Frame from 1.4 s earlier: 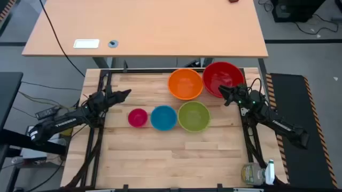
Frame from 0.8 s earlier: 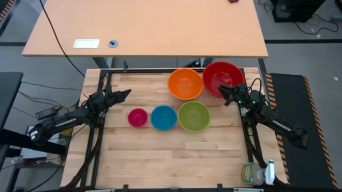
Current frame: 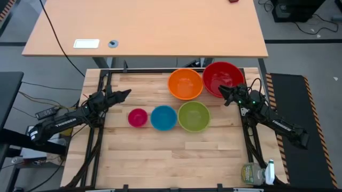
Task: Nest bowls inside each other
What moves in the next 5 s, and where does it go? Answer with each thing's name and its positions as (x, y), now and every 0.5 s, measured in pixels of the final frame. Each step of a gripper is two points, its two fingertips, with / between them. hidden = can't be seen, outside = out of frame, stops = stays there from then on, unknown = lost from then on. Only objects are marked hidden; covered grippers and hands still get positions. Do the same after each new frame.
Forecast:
robot's left gripper: (130, 90)/(131, 90) (130, 90)/(131, 90) (130, 90)/(131, 90) (130, 88)/(130, 88) (120, 77)/(119, 77) (118, 74)/(116, 74) (134, 80)/(134, 79) (139, 81)/(141, 82) (140, 83)/(142, 84) stops
robot's right gripper: (218, 87)/(220, 86) (218, 87)/(220, 86) (218, 87)/(220, 86) (218, 87)/(220, 86) (225, 80)/(225, 79) (221, 81)/(221, 80) (206, 80)/(208, 79) (194, 92)/(196, 89) (183, 100)/(184, 93) (180, 103)/(181, 97) (180, 101)/(180, 101)

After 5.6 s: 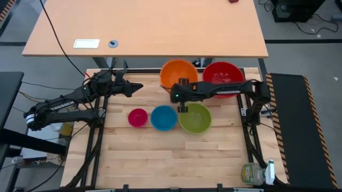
orange bowl: (179, 76) (209, 62) (222, 72) (227, 77) (226, 80) stops
robot's left gripper: (141, 85)/(143, 85) (141, 85)/(142, 85) (141, 84)/(142, 85) (141, 84)/(142, 85) (141, 84)/(142, 85) (141, 84)/(142, 85) (142, 87)/(143, 88) (144, 92)/(145, 94) (144, 96)/(145, 98) stops
robot's right gripper: (177, 95)/(177, 94) (210, 81)/(210, 80) (216, 89)/(216, 89) (212, 90)/(214, 88) (213, 89)/(216, 85) (206, 87)/(209, 83) (188, 103)/(190, 98) (185, 117)/(187, 111) (201, 109)/(205, 102) (209, 114)/(214, 110) (208, 116)/(211, 114)

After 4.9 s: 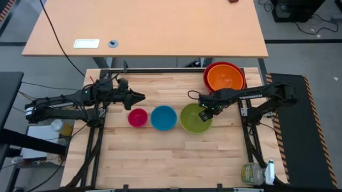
green bowl: (196, 118) (197, 120) (201, 95) (211, 87) (221, 80) (224, 79) stops
robot's right gripper: (208, 116)/(212, 114) (209, 114)/(209, 113) (212, 93)/(213, 93) (229, 79)/(230, 79) (235, 81)/(236, 81) (239, 81)/(240, 82) (237, 82)/(239, 83) (238, 86)/(242, 86) (239, 85)/(243, 86) (231, 82)/(235, 82) (204, 88)/(207, 87)

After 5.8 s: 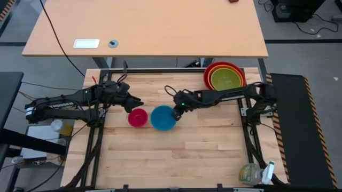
blue bowl: (164, 118) (166, 118) (173, 111) (194, 89) (221, 77) (223, 81) stops
robot's left gripper: (140, 100)/(143, 103) (141, 103)/(143, 106) (141, 101)/(143, 104) (141, 99)/(143, 102) (142, 97)/(144, 100) (142, 96)/(145, 99) (142, 96)/(145, 99) (141, 99)/(143, 103) (130, 109)/(135, 112) (128, 111)/(133, 115) (119, 112)/(124, 116)
robot's right gripper: (174, 109)/(177, 106) (172, 116)/(175, 112) (180, 108)/(181, 108) (203, 81)/(203, 81) (233, 82)/(234, 82) (231, 83)/(233, 84) (225, 84)/(233, 85) (207, 78)/(213, 77) (181, 99)/(185, 95) (167, 105)/(171, 99) (168, 105)/(172, 99)

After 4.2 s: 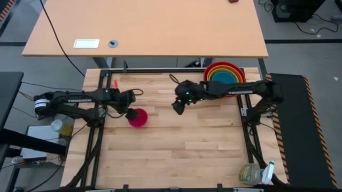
small pink bowl: (138, 118) (138, 118) (138, 118) (152, 119) (156, 119) (156, 119) (159, 118) (163, 116) (187, 94) (211, 76) (222, 80)
robot's left gripper: (127, 111)/(133, 115) (125, 111)/(130, 115) (121, 113)/(125, 117) (141, 113)/(145, 117) (147, 110)/(150, 113) (145, 109)/(148, 112) (144, 116)/(146, 120) (144, 117)/(146, 121) (144, 117)/(146, 120) (145, 115)/(147, 119) (146, 114)/(148, 118)
robot's right gripper: (173, 104)/(177, 98) (168, 105)/(172, 99) (167, 104)/(171, 98) (171, 109)/(175, 103) (166, 110)/(169, 104) (160, 115)/(163, 110) (162, 115)/(163, 113) (166, 110)/(166, 109) (180, 85)/(181, 85) (218, 76)/(219, 76) (232, 82)/(233, 82)

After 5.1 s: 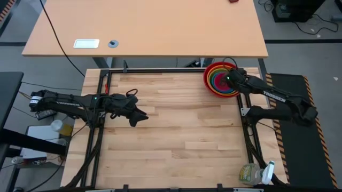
robot's left gripper: (146, 114)/(148, 117) (146, 114)/(148, 117) (146, 114)/(148, 117) (145, 112)/(147, 116) (131, 97)/(133, 101) (121, 89)/(123, 93) (124, 90)/(126, 94) (123, 91)/(124, 95) (129, 97)/(129, 99) stops
robot's right gripper: (231, 82)/(232, 82) (224, 82)/(229, 83) (226, 85)/(234, 85) (207, 77)/(213, 76) (210, 81)/(213, 79) (217, 86)/(218, 85) (215, 90)/(215, 90) (217, 88)/(217, 87) (220, 85)/(220, 85) (219, 94)/(218, 94) (216, 100)/(216, 100)

